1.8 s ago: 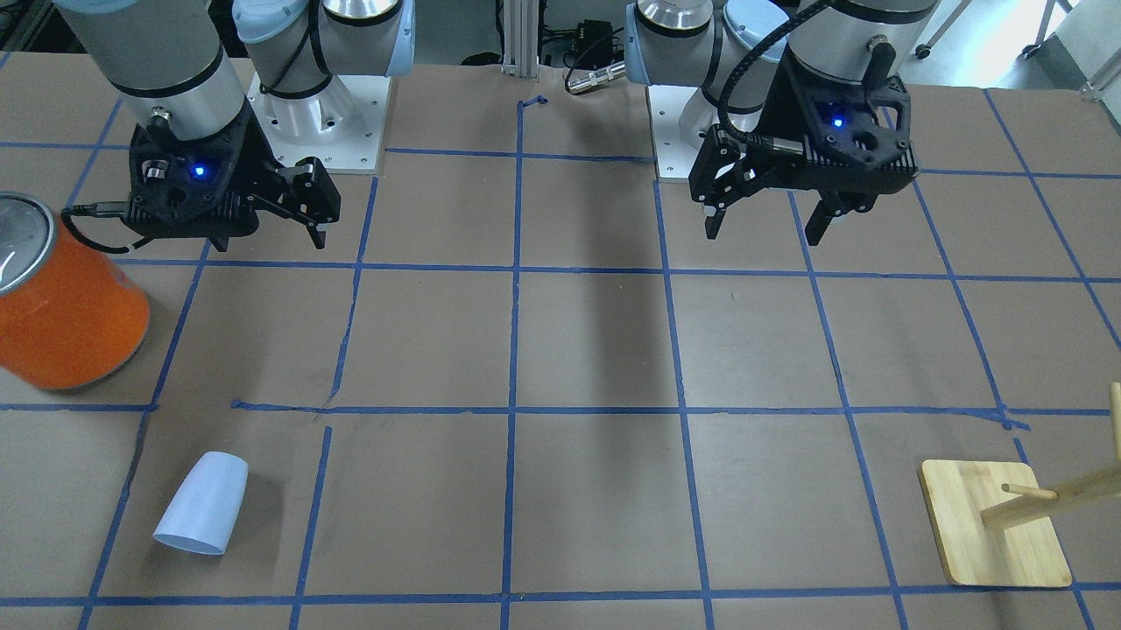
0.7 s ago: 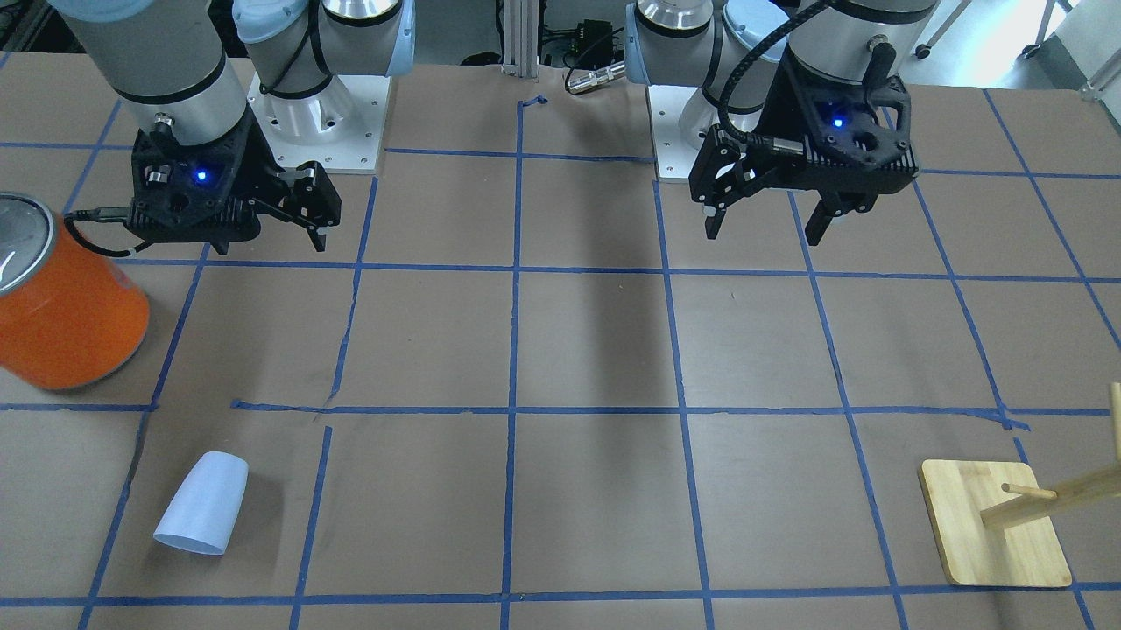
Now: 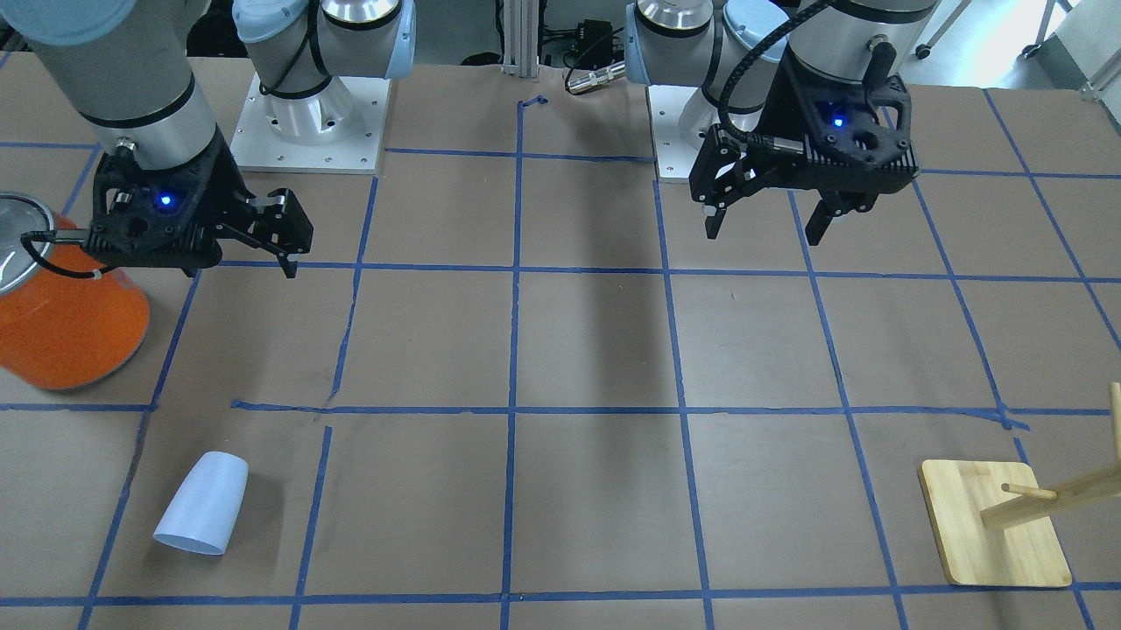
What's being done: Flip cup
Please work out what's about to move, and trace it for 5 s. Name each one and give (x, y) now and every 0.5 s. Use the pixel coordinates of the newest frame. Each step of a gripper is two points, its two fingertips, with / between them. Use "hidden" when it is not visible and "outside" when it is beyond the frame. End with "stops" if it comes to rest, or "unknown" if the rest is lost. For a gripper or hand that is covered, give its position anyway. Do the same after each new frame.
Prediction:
light blue cup: (203, 504) (203, 504) (203, 504) (203, 504) (204, 504) (207, 505) (210, 505) (257, 497) (379, 472) (501, 447) (558, 434)
robot's right gripper: (291, 270)/(201, 269) (271, 290)/(181, 287) (260, 388)/(173, 385) (234, 467)/(153, 459) (235, 509)/(162, 497) (243, 520)/(176, 508) (237, 518)/(175, 512) (301, 505)/(232, 517) (460, 473)/(403, 507) (546, 434)/(518, 482) (578, 414)/(571, 464)

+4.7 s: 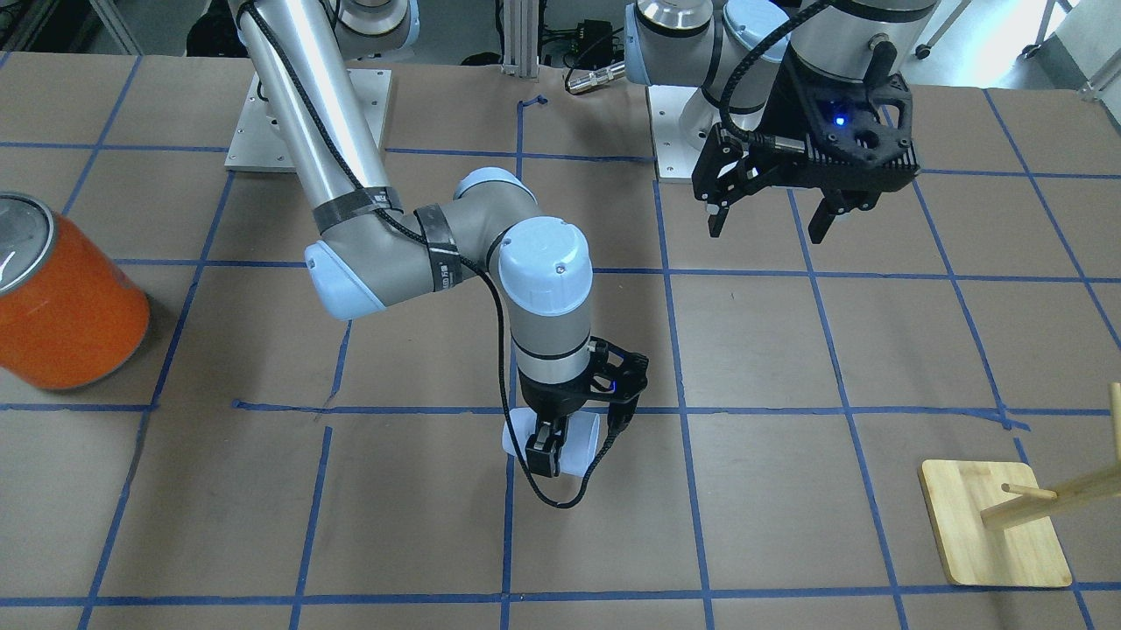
light blue cup: (550, 437) (563, 432) (575, 426) stops
robot's left gripper: (808, 238)/(717, 233) (808, 239)/(717, 233) (807, 238)/(716, 232) (807, 237)/(716, 232) (806, 237)/(715, 232) (811, 238)/(720, 232) (816, 255)/(732, 247) (759, 312)/(696, 293) (686, 381)/(640, 363) (652, 419)/(616, 403) (637, 427)/(606, 414)
robot's right gripper: (567, 420)/(549, 470) (578, 412)/(578, 461) (584, 403)/(587, 452) (584, 395)/(587, 446) (588, 388)/(589, 446) (581, 378)/(553, 434) (474, 361)/(406, 393) (354, 330)/(273, 330) (327, 287)/(246, 278) (325, 252)/(243, 242) (325, 239)/(242, 230)

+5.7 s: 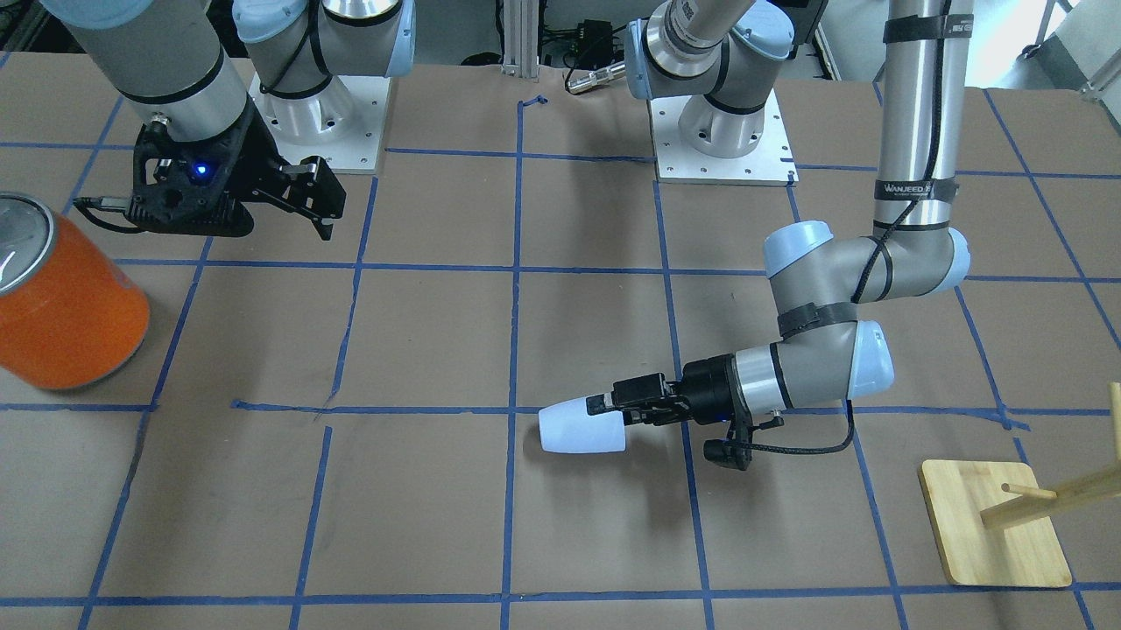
light blue cup: (583, 425) (583, 424) (583, 423) (583, 422) (654, 442) (726, 463) (761, 488) (795, 513) (812, 524) stops
robot's left gripper: (609, 418)/(585, 407) (592, 420)/(575, 411) (585, 422)/(581, 420) (586, 419)/(584, 419) (631, 434)/(628, 434) (707, 457)/(703, 457) (764, 494)/(760, 493) (786, 519)/(782, 519) (789, 516)/(784, 516) (824, 495)/(767, 487) (839, 396)/(761, 391)

